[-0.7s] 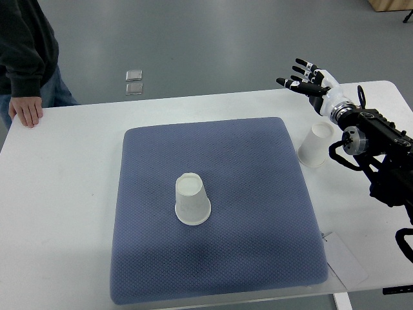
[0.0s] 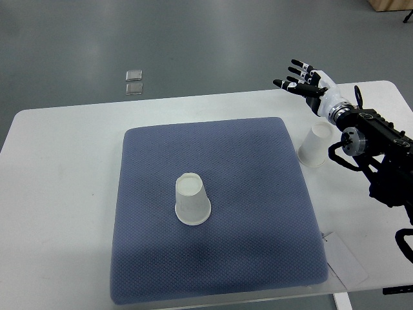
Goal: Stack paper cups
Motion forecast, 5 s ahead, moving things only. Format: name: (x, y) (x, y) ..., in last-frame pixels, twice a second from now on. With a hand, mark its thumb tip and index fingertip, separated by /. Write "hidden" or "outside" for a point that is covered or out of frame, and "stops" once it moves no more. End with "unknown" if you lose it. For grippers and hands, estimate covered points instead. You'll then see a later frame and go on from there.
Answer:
white paper cup: (315, 146) (315, 146) (315, 146) (315, 146) (315, 146) (315, 146) (315, 146) (315, 145) (300, 123) (258, 77) (228, 106)
five-fingered robot hand: (274, 82)/(292, 61) (270, 83)/(287, 61) (267, 83)/(282, 61) (267, 88)/(280, 61) (302, 117)/(291, 74) (319, 138)/(300, 101) (328, 150)/(305, 120) (324, 147)/(306, 125) (309, 125)/(292, 106) (273, 77)/(248, 57) (242, 106)/(214, 90)

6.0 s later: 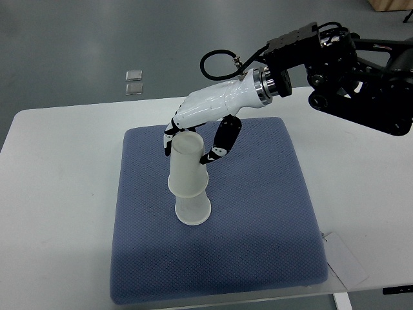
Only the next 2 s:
white paper cup: (188, 165) (187, 172) (190, 183) (192, 196) (192, 196)
five-fingered robot hand: (201, 161)/(167, 154) (201, 167)/(162, 158) (209, 151)/(161, 128) (240, 94)/(216, 57) (276, 48)/(288, 14)

